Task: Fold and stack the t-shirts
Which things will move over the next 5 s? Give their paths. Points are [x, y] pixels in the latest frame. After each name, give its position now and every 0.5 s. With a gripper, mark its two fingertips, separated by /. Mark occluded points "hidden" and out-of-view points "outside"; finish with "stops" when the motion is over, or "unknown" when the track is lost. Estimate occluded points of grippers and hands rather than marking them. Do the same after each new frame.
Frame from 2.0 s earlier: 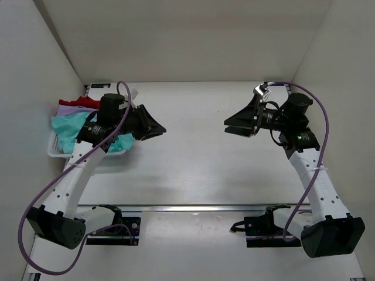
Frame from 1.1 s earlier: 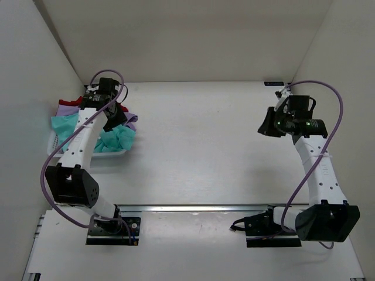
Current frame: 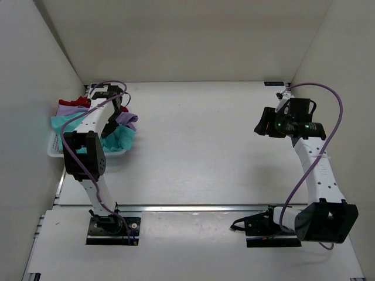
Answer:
teal t-shirt: [94, 133] [111, 119] [179, 88] [192, 117] [188, 119] [187, 120] [181, 115] [181, 109] [233, 121] [236, 129] [192, 150]
robot's left gripper: [103, 137]/[103, 137] [124, 71]/[124, 71] [172, 27]/[172, 27] [182, 60]/[182, 60] [182, 66]/[182, 66] [184, 69]/[184, 69] [144, 45]/[144, 45] [153, 22]/[153, 22] [224, 95]/[224, 95] [163, 90]/[164, 87] [164, 129]/[168, 122]
robot's right gripper: [255, 130]/[266, 131] [252, 129]/[260, 130] [252, 131]/[260, 131] [216, 123]/[229, 117] [174, 135]/[189, 119] [174, 123]/[182, 117] [196, 104]/[197, 103] [216, 103]/[217, 102] [277, 92]/[279, 91] [235, 48]/[245, 47] [242, 91]/[256, 92]

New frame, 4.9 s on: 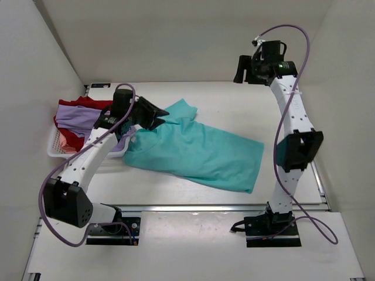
teal t-shirt: [192, 150] [192, 150] [192, 150] [192, 150] [191, 149] [194, 147] [201, 149] [204, 151] [204, 151] [204, 151] [209, 140]
robot's left gripper: [165, 120]/[168, 113] [170, 120]/[177, 115] [159, 118]/[170, 115] [154, 123]/[165, 121] [161, 123]/[161, 123] [150, 101]/[150, 101] [155, 113]/[161, 112] [162, 119]/[171, 118] [162, 124]/[172, 123] [173, 125]/[173, 125] [161, 110]/[161, 110]
robot's right gripper: [235, 81]/[249, 82] [245, 142]/[260, 144] [248, 148]/[263, 151] [246, 155]/[260, 158] [251, 157]/[252, 157] [261, 138]/[263, 138] [264, 149]/[266, 149] [261, 151]/[270, 154] [265, 153]/[277, 159] [263, 154]/[265, 155] [269, 128]/[271, 128]

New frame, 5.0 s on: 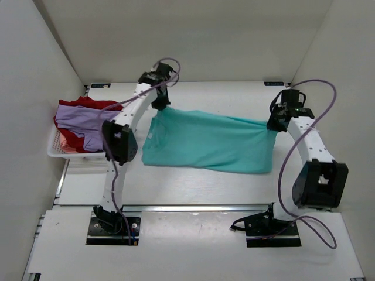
teal t-shirt: [209, 140] [207, 113] [211, 134] [208, 134] [206, 133] [206, 133] [206, 133] [207, 133] [211, 99] [205, 82] [207, 109]
robot's left gripper: [161, 109]/[161, 109] [139, 80]/[139, 80] [151, 77]/[151, 77] [155, 92]/[161, 90] [149, 140]/[156, 139] [148, 170]/[156, 169] [151, 176]/[160, 174] [157, 172]/[157, 172] [151, 55]/[151, 55] [138, 44]/[138, 44] [137, 38]/[137, 38]
robot's right gripper: [269, 128]/[271, 128] [293, 124]/[295, 124] [288, 108]/[289, 108] [274, 91]/[285, 94] [271, 141]/[282, 146] [261, 175]/[271, 181] [261, 174]/[272, 183] [262, 174]/[263, 175] [280, 85]/[282, 85] [305, 75]/[307, 76] [309, 58]/[311, 59]

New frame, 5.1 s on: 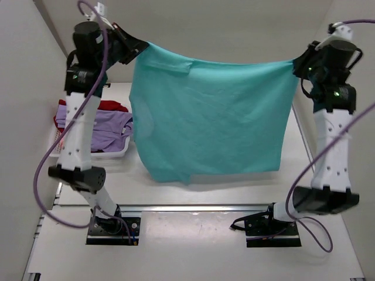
teal t-shirt: [208, 116] [209, 103] [207, 81] [200, 129] [203, 144] [203, 141] stops
robot's left gripper: [147, 43]/[147, 43] [152, 50]/[152, 50] [155, 83]/[155, 83] [153, 164]/[153, 164] [152, 170]/[152, 170] [155, 153]/[155, 153] [155, 144]/[155, 144] [158, 126]/[163, 120] [163, 96]/[170, 91] [152, 108]/[162, 105] [158, 107]/[158, 107]
robot's right gripper: [296, 60]/[297, 61] [283, 58]/[285, 59] [274, 83]/[275, 83] [264, 153]/[265, 153] [264, 168]/[265, 169] [264, 158]/[265, 159] [263, 153]/[265, 154] [264, 140]/[271, 144] [262, 122]/[269, 125] [257, 120]/[264, 123] [261, 113]/[268, 116]

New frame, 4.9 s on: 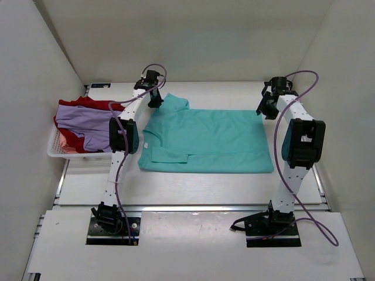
teal t-shirt: [203, 139] [203, 138] [203, 138] [204, 138] [206, 140] [206, 145] [206, 148] [206, 150] [206, 152] stops
robot's left gripper: [158, 107]/[158, 107] [160, 106]/[160, 106] [159, 106]/[159, 106] [157, 107]/[157, 107] [158, 105]/[158, 105] [153, 118]/[153, 118] [151, 125]/[151, 125] [150, 133]/[150, 133] [149, 137]/[149, 137] [147, 144]/[147, 144] [156, 142]/[157, 141]
robot's right gripper: [259, 114]/[266, 118] [260, 104]/[267, 108] [259, 113]/[261, 115] [260, 114]/[261, 114] [264, 108]/[265, 108] [264, 124]/[265, 124] [265, 133]/[266, 133] [263, 139]/[264, 140] [265, 140]/[266, 141] [263, 147]/[266, 148] [255, 131]/[261, 132]

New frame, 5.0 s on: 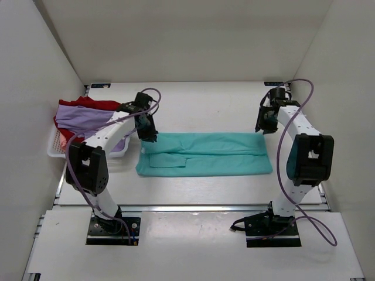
teal t-shirt: [204, 154] [204, 153] [213, 146] [196, 143] [188, 139] [187, 138] [187, 138] [188, 139] [188, 145] [191, 150] [190, 134]
robot's left gripper: [154, 141]/[155, 140] [160, 157]/[161, 157] [183, 118]/[183, 118] [188, 108]/[188, 108] [177, 95]/[178, 93] [191, 97]/[195, 95] [155, 182]/[162, 179] [163, 184]/[172, 180] [170, 186]/[170, 186] [164, 196]/[164, 196] [172, 146]/[172, 146]
robot's right gripper: [256, 131]/[263, 133] [244, 139]/[249, 140] [241, 158]/[246, 160] [205, 171]/[209, 172] [200, 166]/[204, 167] [223, 145]/[231, 145] [224, 178]/[232, 178] [211, 179]/[220, 181] [208, 190]/[209, 190] [217, 201]/[218, 201] [211, 152]/[213, 152]

